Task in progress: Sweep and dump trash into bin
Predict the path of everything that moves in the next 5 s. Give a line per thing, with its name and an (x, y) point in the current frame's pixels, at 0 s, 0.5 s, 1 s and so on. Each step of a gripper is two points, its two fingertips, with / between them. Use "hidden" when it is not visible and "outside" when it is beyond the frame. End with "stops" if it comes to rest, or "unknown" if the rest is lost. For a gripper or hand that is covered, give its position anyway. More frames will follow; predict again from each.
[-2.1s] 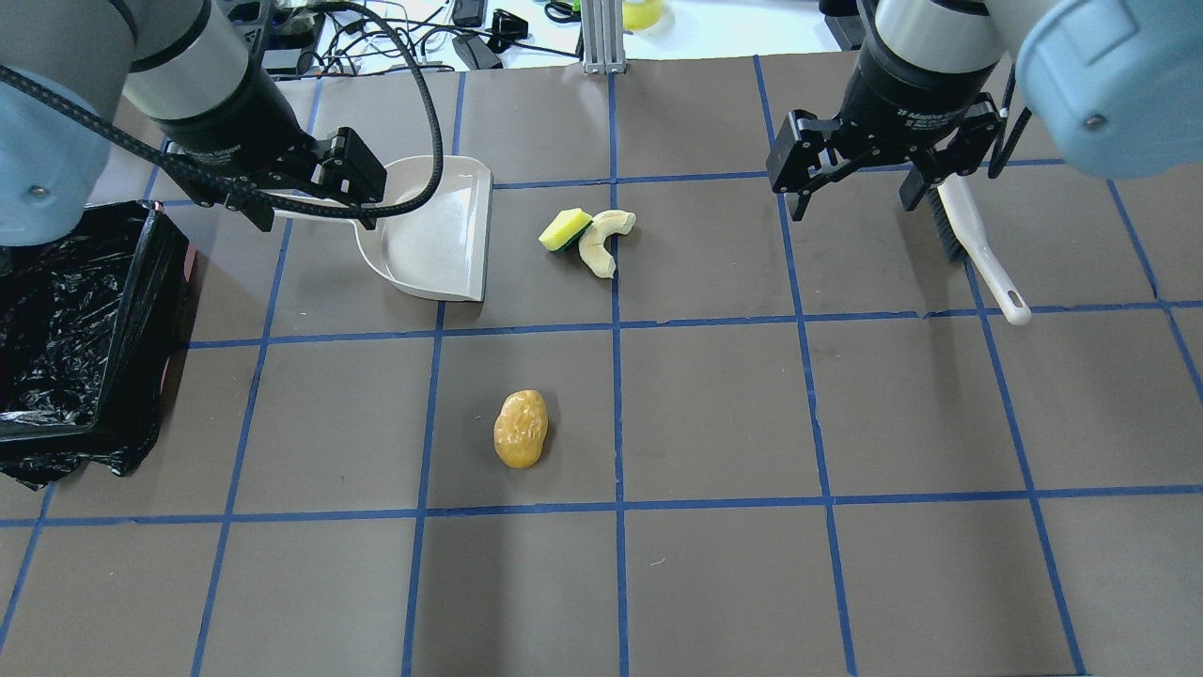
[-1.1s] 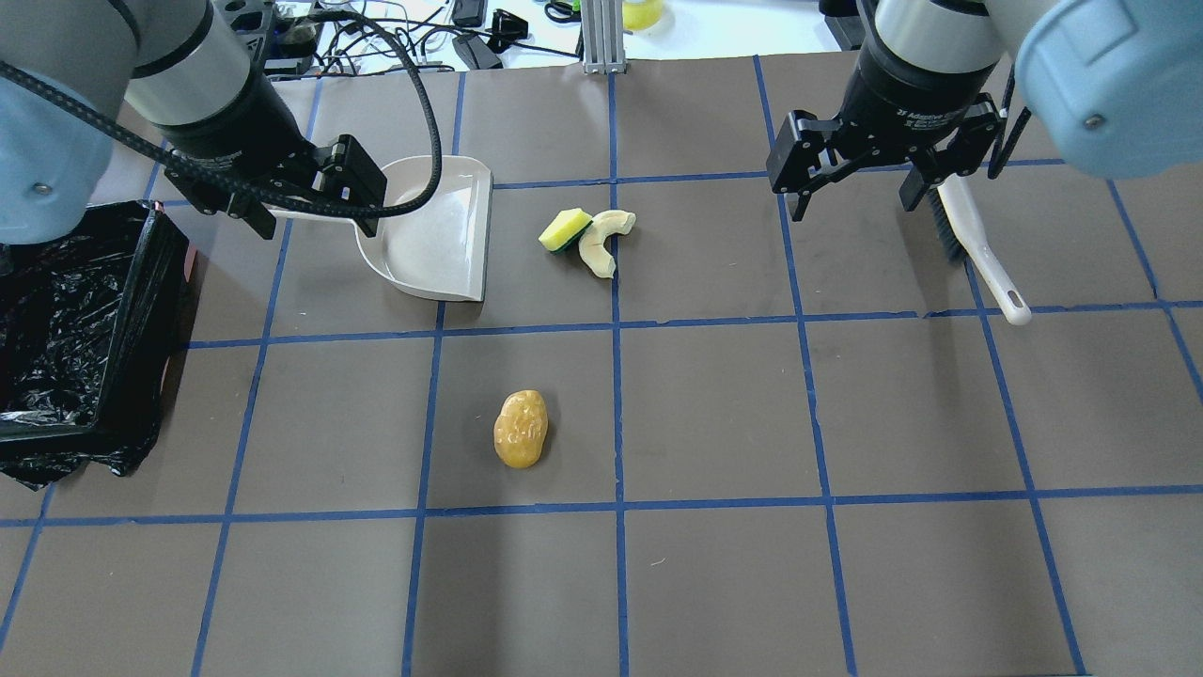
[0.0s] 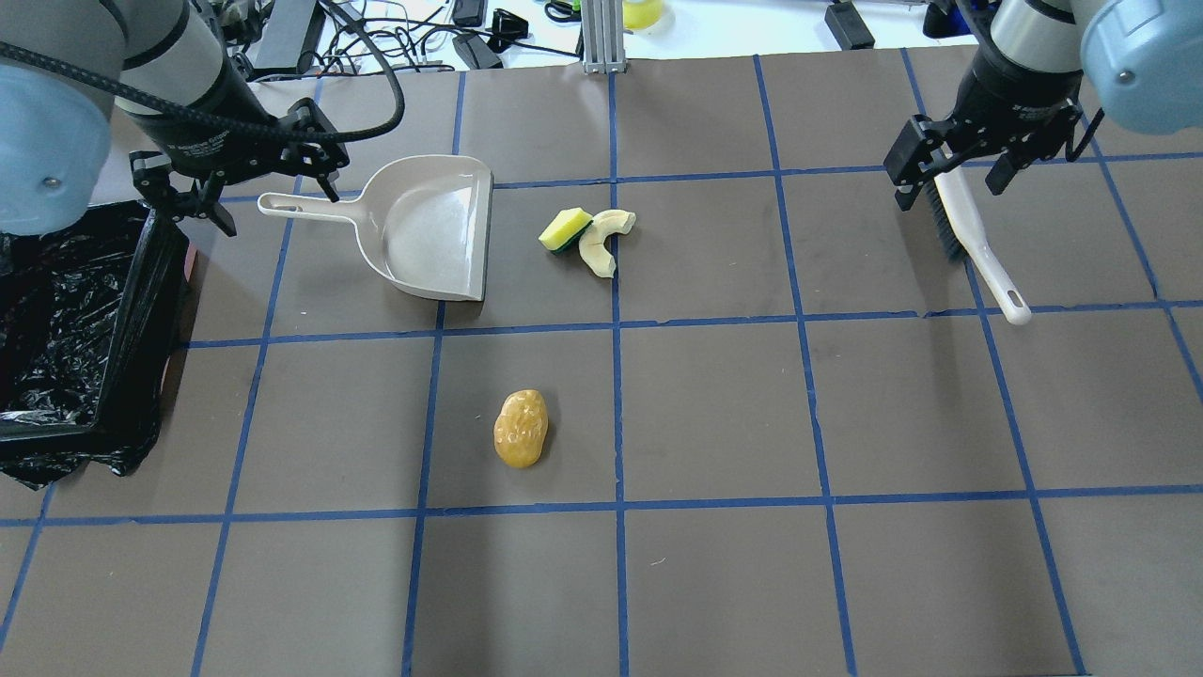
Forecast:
white hand brush with black bristles: (976, 237) (976, 237) (976, 237) (976, 237) (976, 237) (961, 235) (916, 230) (871, 225) (805, 230) (715, 249) (664, 256)
robot's left gripper: (243, 228)/(336, 201) (250, 253)/(317, 191) (278, 224)/(316, 154) (294, 211)/(316, 144) (289, 220)/(305, 161) (297, 235)/(312, 181) (295, 243)/(310, 189) (301, 242)/(313, 188) (307, 240)/(315, 200) (308, 224)/(312, 205) (296, 220)/(300, 201)
robot's right gripper: (904, 203)/(989, 189) (961, 226)/(1034, 210) (972, 268)/(1037, 258) (968, 304)/(1028, 293) (979, 306)/(1032, 299) (981, 304)/(1021, 299) (988, 299)/(1008, 297) (950, 286)/(971, 283) (815, 298)/(838, 295) (707, 322)/(728, 320) (651, 333)/(671, 331)

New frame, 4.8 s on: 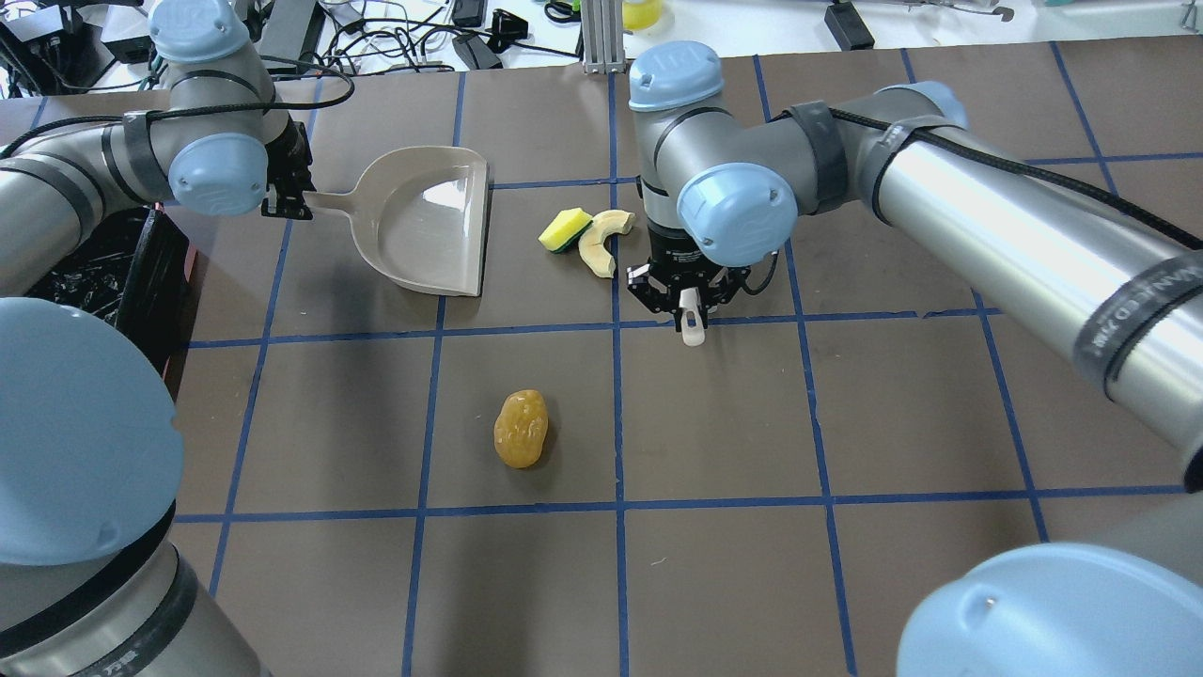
beige dustpan: (408, 216) (399, 221) (412, 224) (417, 226) (415, 226) (415, 226) (415, 225) (411, 230) (405, 255) (400, 299) (395, 331)
white hand brush with black bristles: (675, 254) (647, 259) (605, 259) (550, 259) (492, 256) (455, 251) (458, 237) (524, 233) (592, 287) (629, 375) (629, 430)
yellow and green sponge: (564, 229) (564, 229) (547, 224) (503, 215) (451, 204) (423, 199) (414, 198) (411, 200) (405, 221) (400, 265) (397, 295)
pale curved food piece: (603, 241) (603, 241) (578, 241) (523, 241) (462, 240) (434, 239) hidden (427, 242) (420, 264) (415, 310) (410, 342)
robot's left gripper: (303, 218)/(307, 199) (299, 223)/(303, 203) (315, 225)/(319, 206) (314, 225)/(318, 206) (314, 224)/(318, 205) (315, 224)/(319, 204) (315, 223)/(319, 203) (311, 220)/(315, 200) (299, 239)/(305, 219) (292, 287)/(298, 266) (283, 331)/(290, 309)
robot's right gripper: (665, 330)/(686, 328) (643, 335)/(663, 333) (620, 337)/(640, 336) (554, 331)/(575, 331) (486, 328)/(506, 330) (439, 321)/(460, 324) (454, 310)/(475, 312) (518, 295)/(541, 294) (598, 370)/(623, 368) (638, 459)/(664, 458) (613, 515)/(639, 518)

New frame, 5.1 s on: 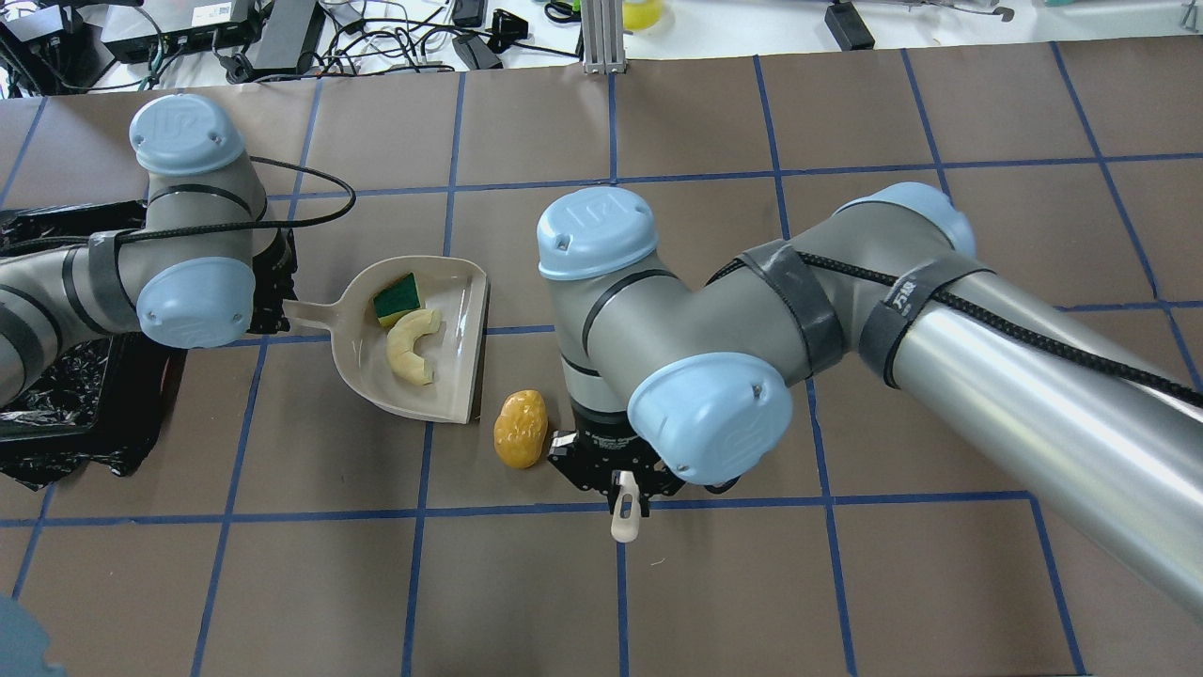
beige dustpan: (395, 335) (391, 372) (395, 374) (397, 372) (399, 370) (400, 367) (400, 366) (398, 361) (394, 345) (390, 313) (386, 281)
white hand brush with black bristles: (626, 436) (576, 506) (568, 516) (559, 514) (539, 492) (503, 454) (482, 435) (460, 406) (475, 360) (575, 302) (675, 244)
yellow and green sponge: (397, 299) (395, 337) (397, 338) (398, 337) (398, 334) (398, 333) hidden hidden hidden hidden hidden
pale curved food piece: (410, 346) (410, 385) (412, 387) (414, 385) (414, 385) (415, 382) hidden hidden hidden hidden hidden
yellow-brown potato: (521, 429) hidden hidden hidden hidden (427, 389) hidden hidden hidden hidden hidden
robot's left gripper: (282, 338)/(289, 317) (279, 370)/(286, 348) (282, 375)/(288, 353) (286, 376)/(291, 354) (287, 375)/(292, 353) (289, 373)/(294, 351) (289, 371)/(294, 349) (289, 370)/(294, 347) (288, 360)/(292, 337) (290, 357)/(295, 334) (292, 314)/(298, 291)
robot's right gripper: (603, 527)/(629, 530) (562, 583)/(588, 588) (548, 603)/(573, 607) (528, 594)/(552, 599) (507, 571)/(530, 576) (472, 534)/(494, 539) (439, 498)/(461, 503) (401, 462)/(423, 467) (424, 446)/(445, 451) (505, 380)/(528, 383) (648, 303)/(672, 304)

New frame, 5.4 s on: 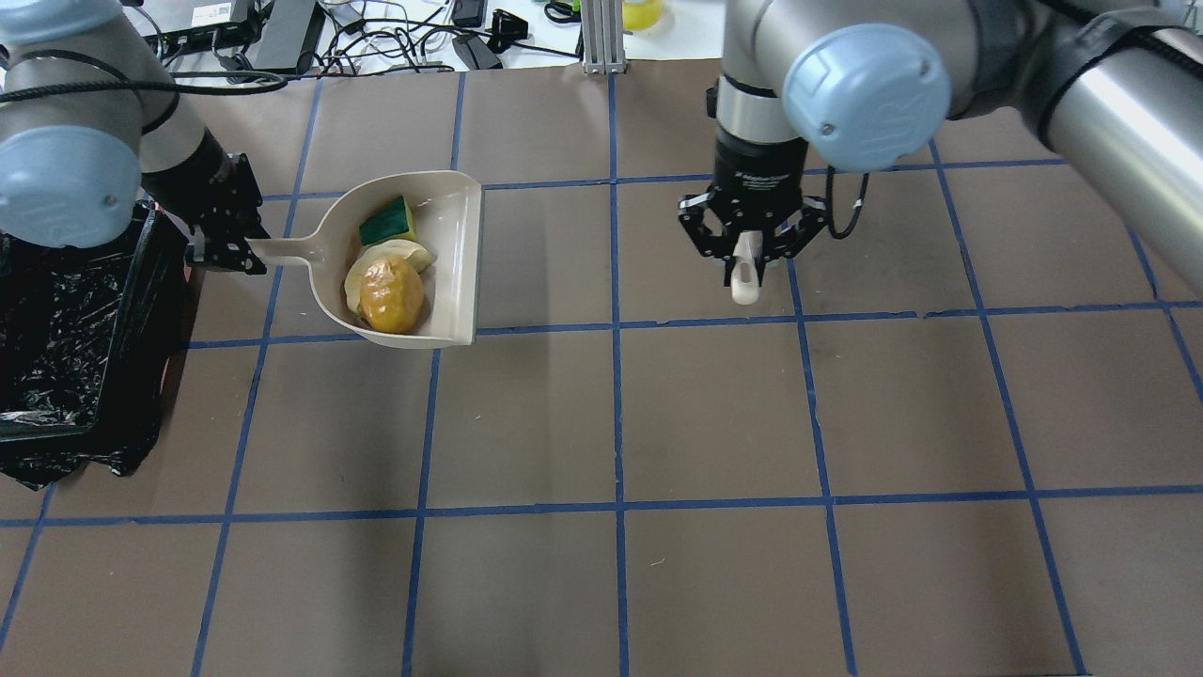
beige dustpan: (383, 258) (262, 271) (140, 285) (40, 297) (10, 300) (5, 295) (3, 289) (2, 278) (3, 258) (5, 242) (6, 228)
white hand brush with black bristles: (746, 203) (831, 204) (916, 206) (982, 214) (989, 237) (988, 241) stops
yellow and green sponge: (387, 222) (268, 231) (149, 240) (49, 247) (12, 249) (5, 245) (3, 241) (0, 238) (0, 235) (1, 231) (2, 223)
pale curved food piece: (382, 273) (256, 280) (131, 286) (29, 292) (0, 292) (0, 287) (0, 286) hidden hidden (28, 317) (65, 322)
yellow-brown potato: (391, 295) (256, 309) (121, 323) (21, 333) hidden hidden hidden (23, 383) (39, 378) (56, 371) (62, 367)
robot's left gripper: (253, 270)/(259, 247) (134, 246)/(142, 222) (4, 269)/(17, 244) outside outside outside outside outside outside outside outside
robot's right gripper: (758, 273)/(783, 274) (888, 250)/(912, 249) (986, 259)/(1009, 256) (1005, 284)/(1026, 281) (1008, 306)/(1029, 304) (1007, 309)/(1028, 307) (1005, 315)/(1026, 313) (994, 308)/(1029, 305) (982, 300)/(1048, 294) (1008, 237)/(1089, 226) (974, 177)/(1070, 160)

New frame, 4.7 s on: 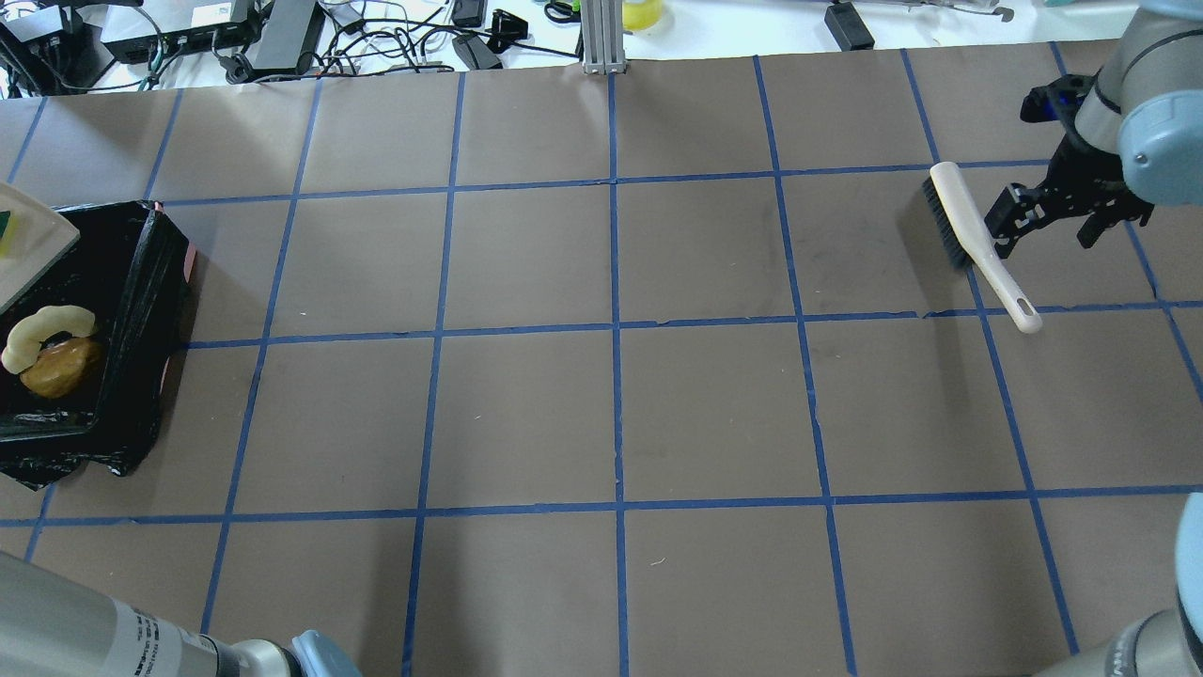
beige dustpan: (6, 237) (5, 223) (4, 206) (5, 201) (6, 196) (4, 188) (4, 181) stops
yellow and green sponge: (2, 229) (2, 219) (0, 203) hidden hidden hidden hidden hidden hidden hidden hidden
pale curved food piece: (45, 333) (70, 320) stops
robot's right gripper: (1009, 209)/(1094, 196) (933, 171)/(1034, 156) (873, 178)/(978, 174) (852, 185)/(957, 184) stops

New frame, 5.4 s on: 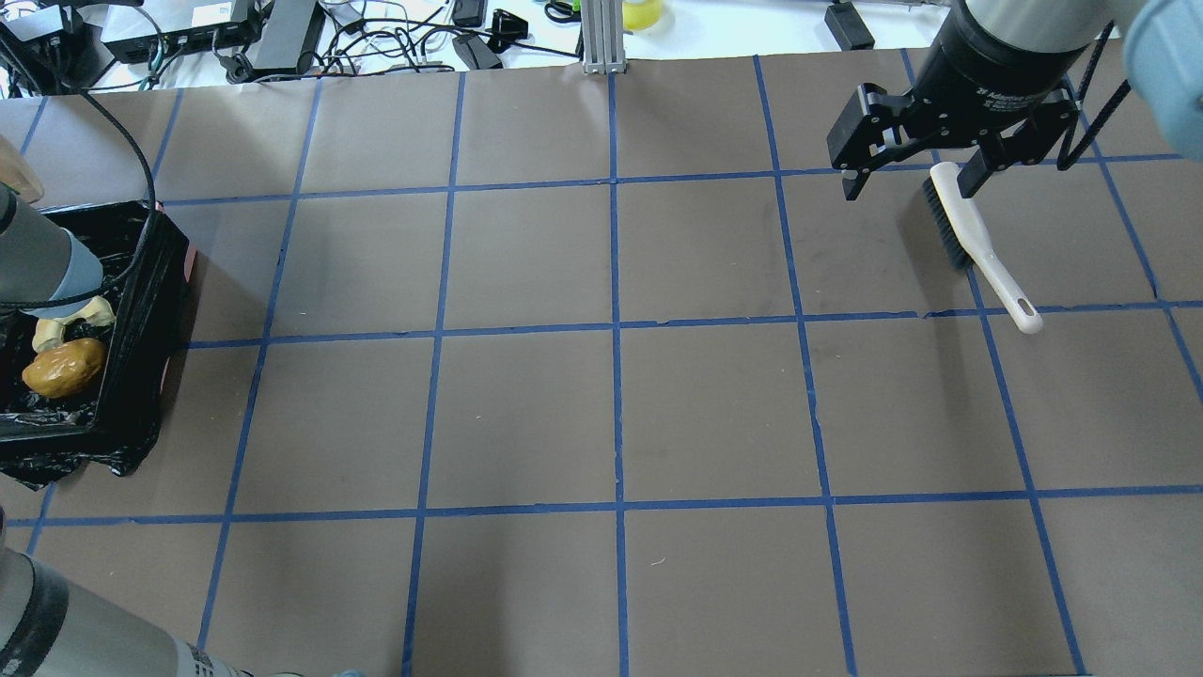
beige dustpan: (6, 173) (8, 169) hidden hidden hidden hidden hidden hidden (82, 162) (171, 181) (250, 197)
robot's left gripper: outside outside outside outside outside outside outside outside outside (20, 42)/(53, 29) (159, 138)/(175, 115)

